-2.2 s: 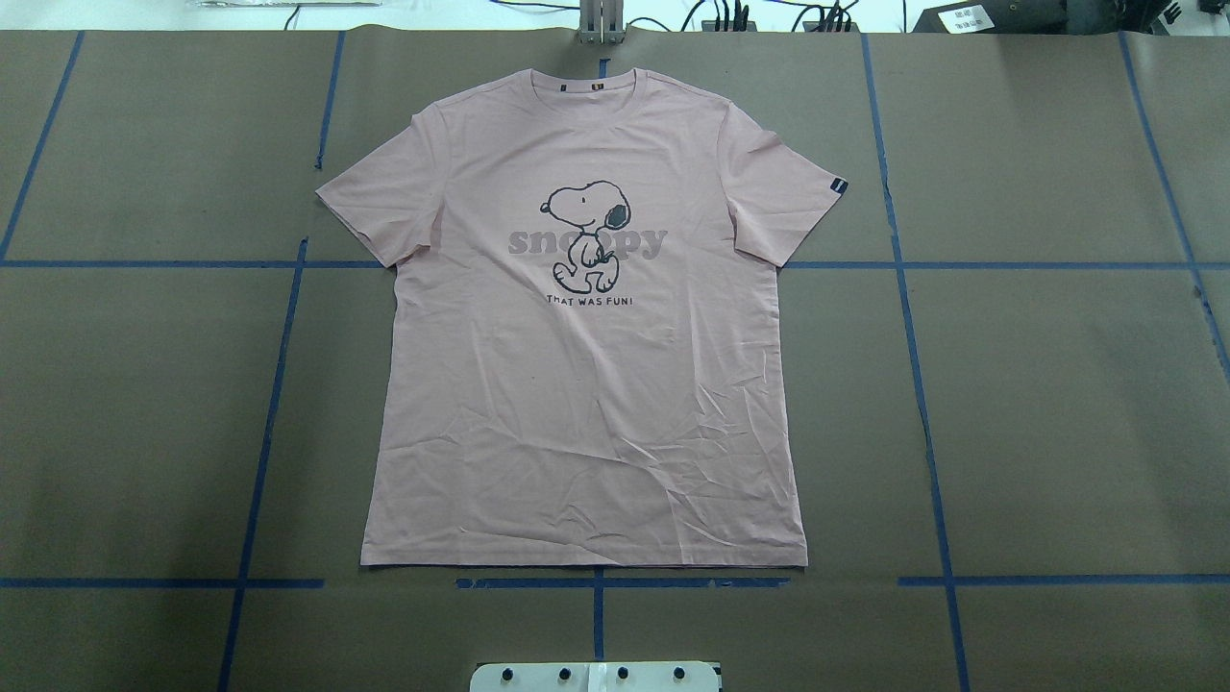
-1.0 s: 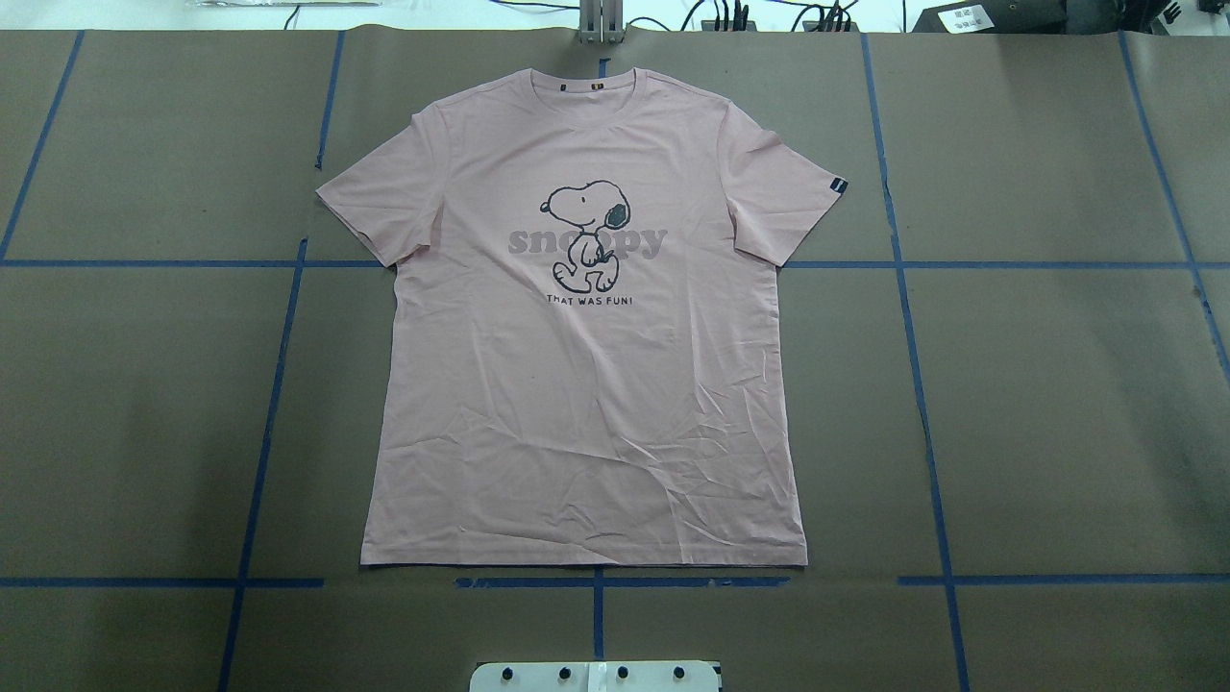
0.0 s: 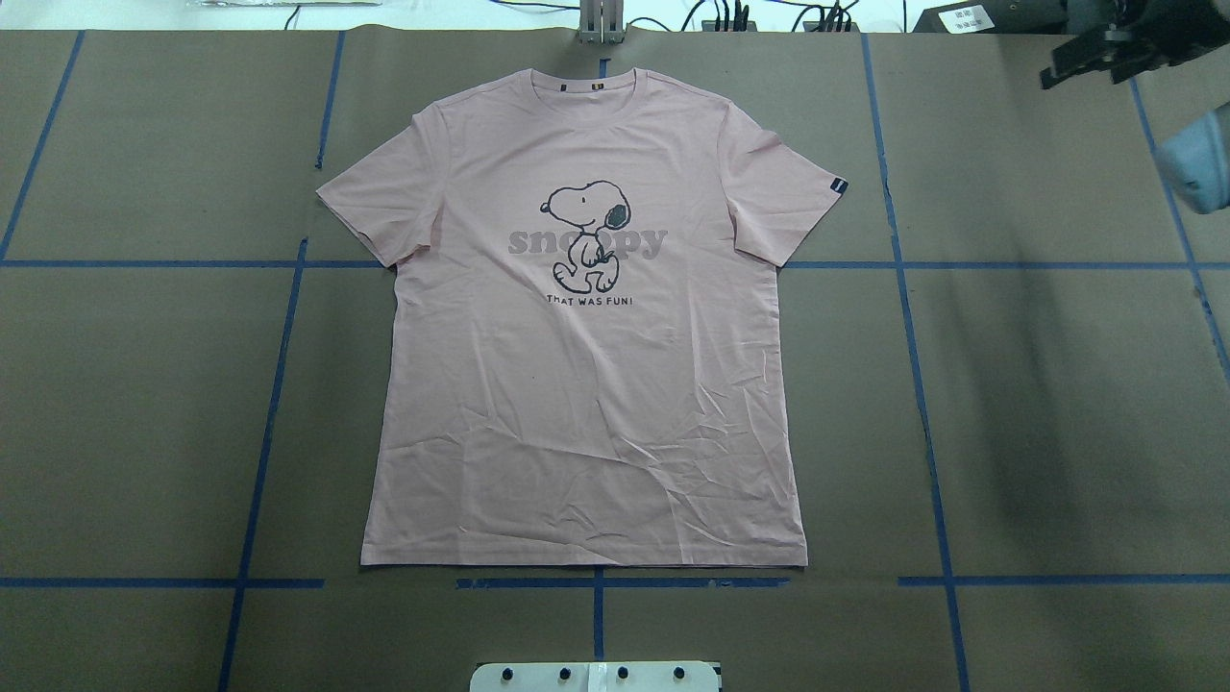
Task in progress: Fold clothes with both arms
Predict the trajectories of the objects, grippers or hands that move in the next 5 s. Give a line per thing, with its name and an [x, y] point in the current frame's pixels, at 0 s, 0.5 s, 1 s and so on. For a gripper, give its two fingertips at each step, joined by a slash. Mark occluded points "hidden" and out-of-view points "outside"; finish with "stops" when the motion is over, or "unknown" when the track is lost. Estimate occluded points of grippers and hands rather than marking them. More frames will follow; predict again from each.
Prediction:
robot's left gripper: outside [10, 7]/[65, 45] [22, 14]/[77, 52] [27, 17]/[81, 55] [27, 19]/[81, 58] [25, 23]/[78, 62] [22, 27]/[75, 66] [14, 35]/[67, 76] [10, 41]/[62, 81] stops
robot's right gripper: [1040, 83]/[1105, 78] [874, 101]/[937, 105] [823, 155]/[869, 160] [819, 178]/[854, 183] [823, 183]/[857, 187] [826, 184]/[853, 187] [835, 182]/[835, 182] [834, 177]/[835, 178] [822, 175]/[851, 179] stops

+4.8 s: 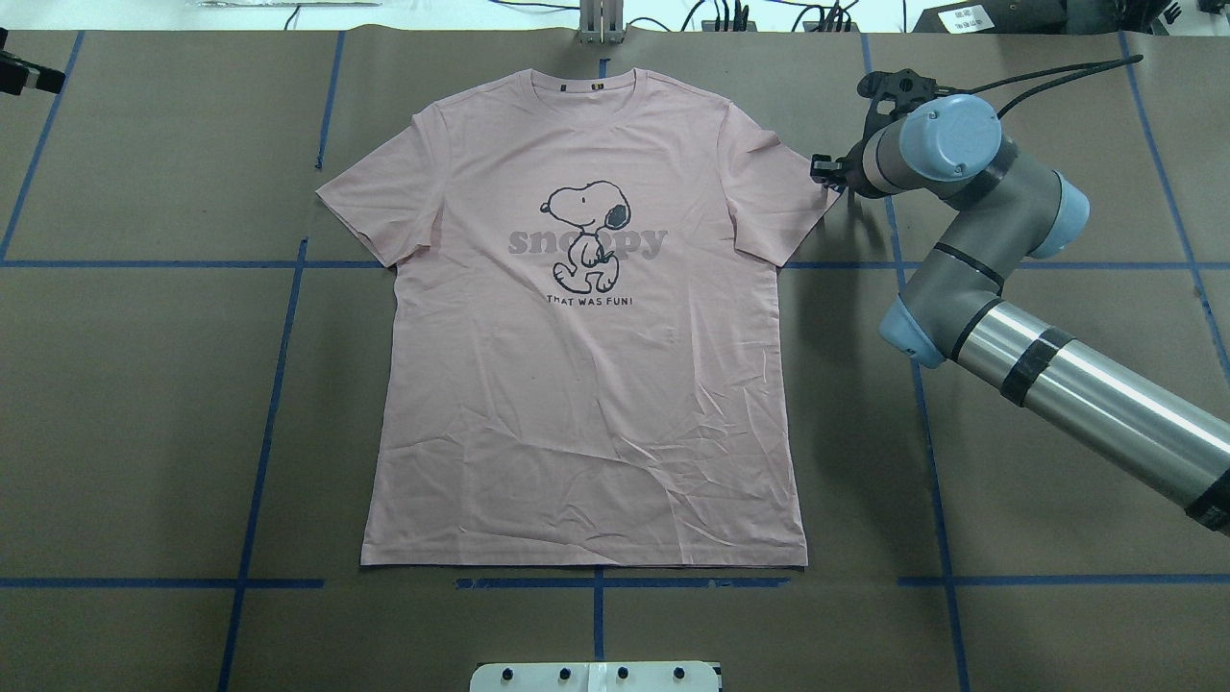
robot's left gripper: [9, 41]/[61, 83] [4, 48]/[56, 90] [3, 49]/[55, 91] [3, 49]/[55, 91] [2, 52]/[54, 93] [58, 72]/[114, 106] [202, 113]/[261, 125] [299, 155]/[344, 156] [309, 184]/[352, 186] [316, 194]/[351, 195] [313, 195]/[348, 197]
robot's right gripper: [824, 180]/[851, 184] [826, 179]/[840, 181] [807, 161]/[808, 161] [721, 150]/[723, 150] [689, 148]/[708, 152] [669, 119]/[733, 132] [814, 75]/[882, 76] [911, 87]/[974, 86] stops

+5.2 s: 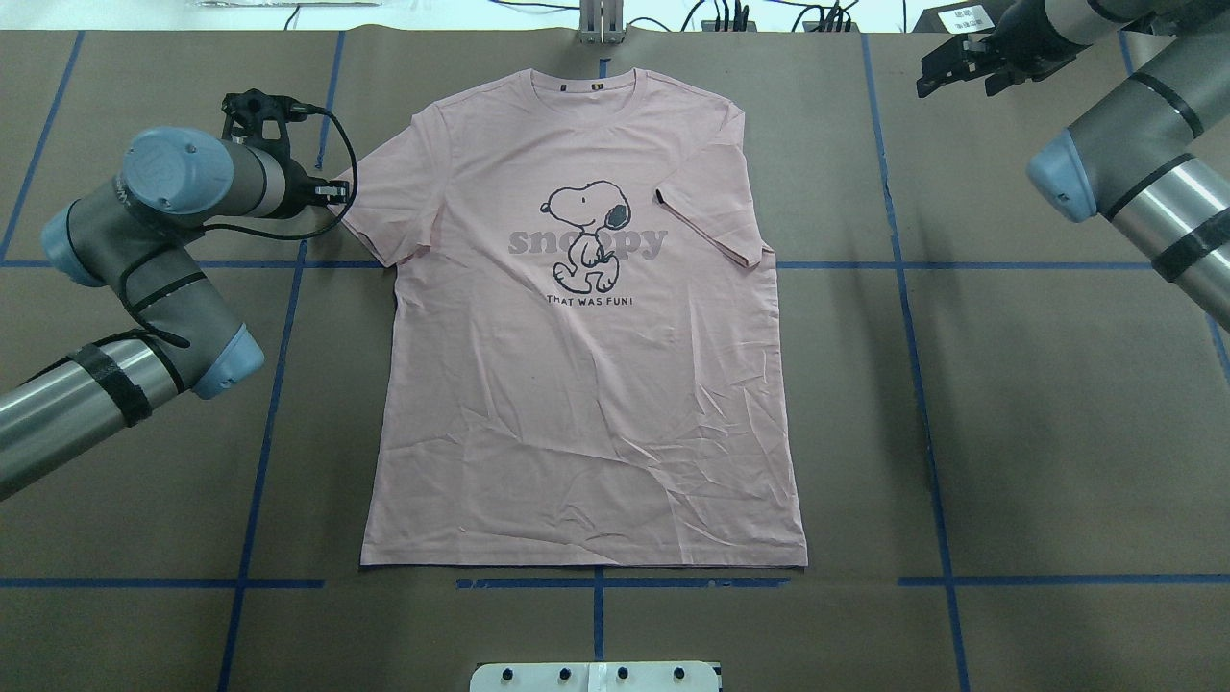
robot's left gripper: [312, 195]/[346, 198] [325, 195]/[335, 196] [332, 174]/[332, 174] [372, 141]/[373, 141] [456, 149]/[456, 149] [489, 189]/[498, 189] [474, 199]/[538, 208] [427, 247]/[499, 259] [385, 364]/[458, 374] [339, 488]/[397, 488] [343, 526]/[382, 524]
robot's right gripper: [919, 91]/[982, 90] [919, 91]/[982, 90] [919, 91]/[982, 89] [919, 90]/[982, 89] [918, 89]/[981, 88] [918, 89]/[981, 88] [870, 111]/[933, 120] [765, 254]/[839, 272] [751, 421]/[822, 443] [758, 481]/[824, 503] [760, 485]/[827, 507]

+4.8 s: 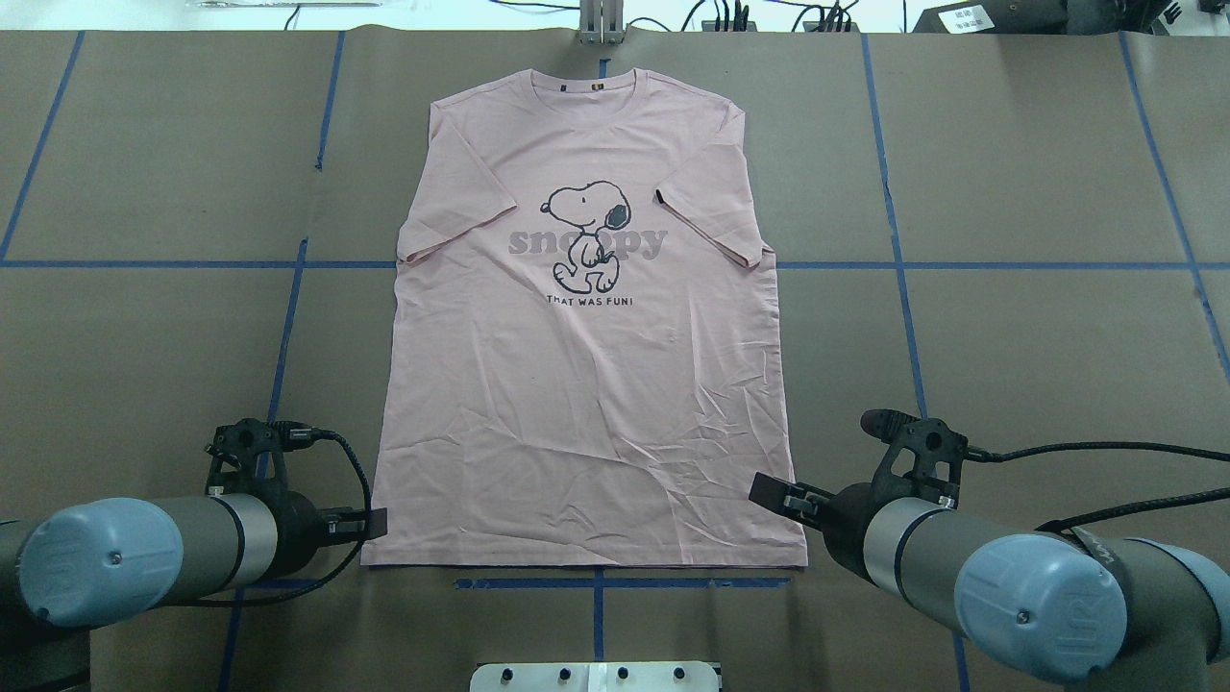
robot's left gripper: [338, 517]/[386, 515] [347, 532]/[383, 531] [360, 542]/[390, 541] [366, 552]/[389, 552] [379, 557]/[380, 557] [383, 558]/[384, 558] [393, 559]/[394, 559] [399, 559]/[399, 559] stops
robot's right gripper: [759, 484]/[826, 506] [760, 485]/[828, 507] [759, 487]/[827, 509] [759, 488]/[827, 509] [759, 488]/[827, 510] [760, 504]/[822, 524] [772, 540]/[825, 555] [773, 549]/[822, 562] [773, 552]/[818, 563] [778, 549]/[814, 558] [791, 548]/[801, 550]

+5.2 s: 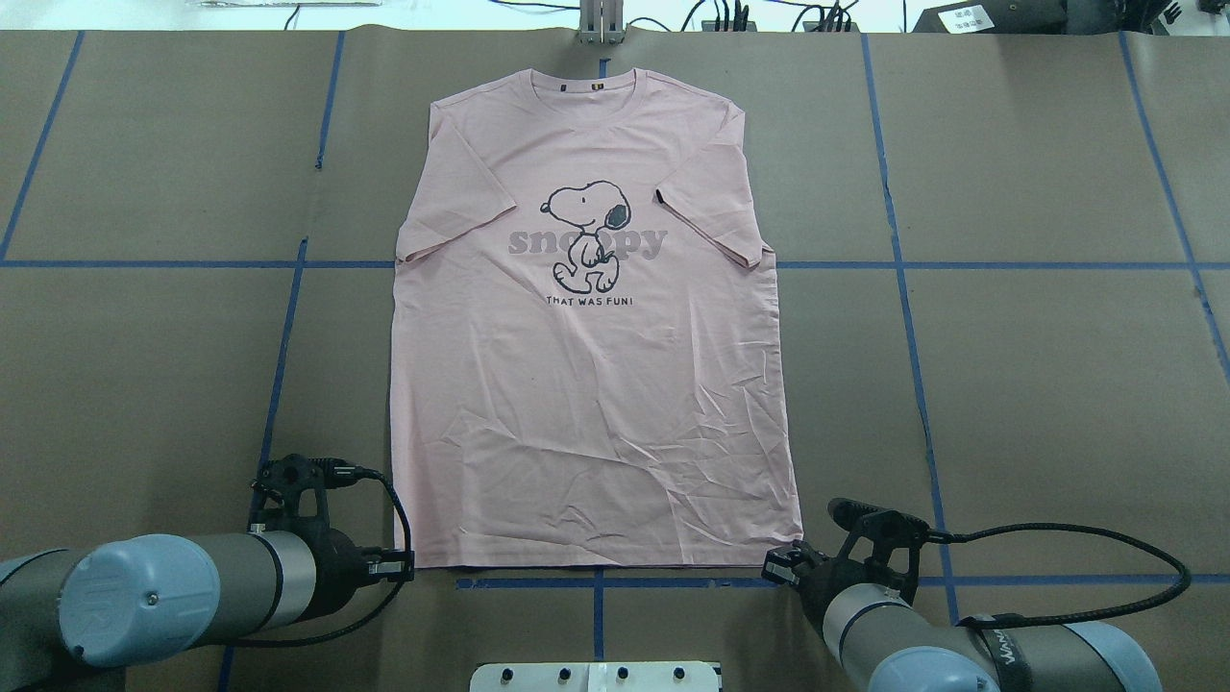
pink Snoopy T-shirt: [590, 327] [592, 339] [601, 414] [600, 410] [591, 342] [586, 318] [582, 306] stops
robot's left gripper: [404, 558]/[405, 558] [405, 568]/[406, 568] [392, 607]/[394, 607] [394, 532]/[395, 533] [378, 369]/[379, 369] [368, 259]/[370, 259] [370, 204]/[371, 204] [336, 174]/[375, 182] [310, 190]/[380, 207] [354, 336]/[421, 339] [396, 411]/[440, 410]
robot's right gripper: [795, 548]/[796, 548] [799, 537]/[800, 537] [862, 556]/[863, 556] [828, 495]/[830, 496] [792, 340]/[793, 340] [770, 229]/[771, 229] [745, 168]/[746, 168] [750, 139]/[774, 142] [729, 130]/[799, 136] stops

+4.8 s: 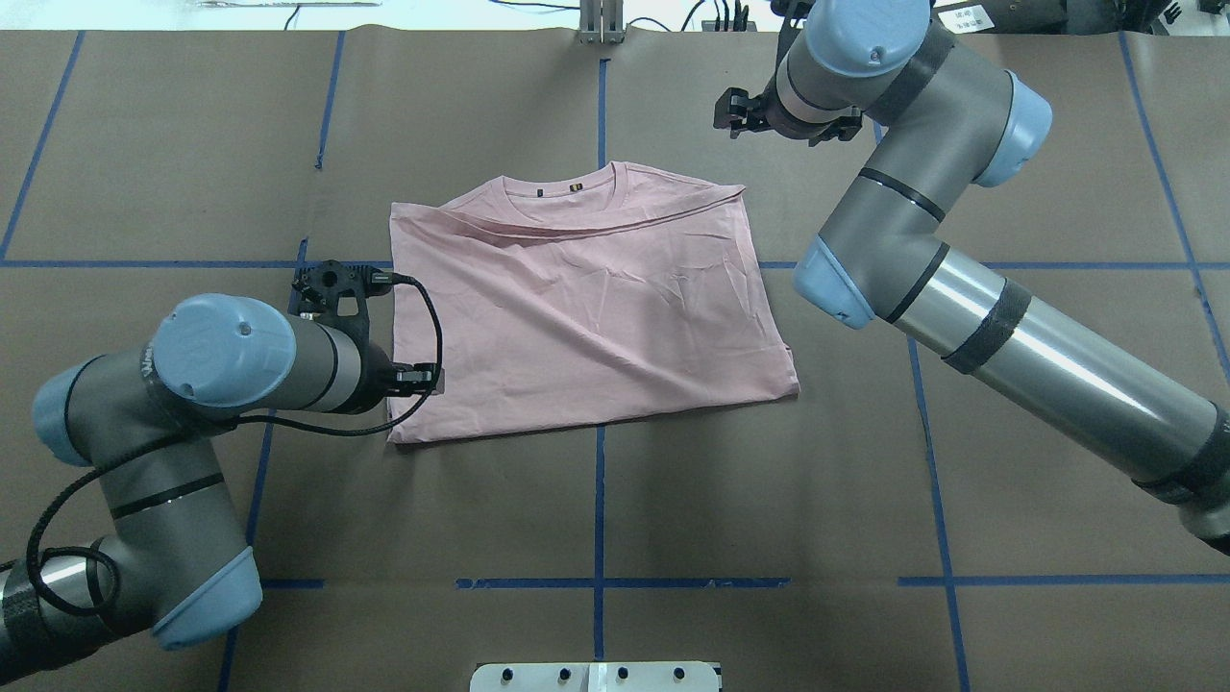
pink Snoopy T-shirt: [582, 306] [582, 306] [582, 306] [582, 306] [579, 303] [557, 288] [504, 257] [471, 232] stops
robot's left gripper: [387, 386]/[434, 386] [395, 419]/[438, 418] [387, 425]/[427, 424] [397, 436]/[425, 436] [399, 431]/[399, 431] [329, 338]/[329, 338] [284, 185]/[285, 185] [317, 84]/[317, 84] [278, 81]/[314, 94] [256, 73]/[319, 97] [263, 71]/[326, 95]
robot's right gripper: [735, 132]/[807, 139] [735, 132]/[806, 139] [735, 132]/[806, 139] [736, 132]/[807, 140] [736, 132]/[807, 139] [735, 132]/[807, 139] [736, 131]/[807, 140] [734, 131]/[805, 139] [684, 151]/[752, 167] [611, 218]/[664, 237] [592, 269]/[631, 281]

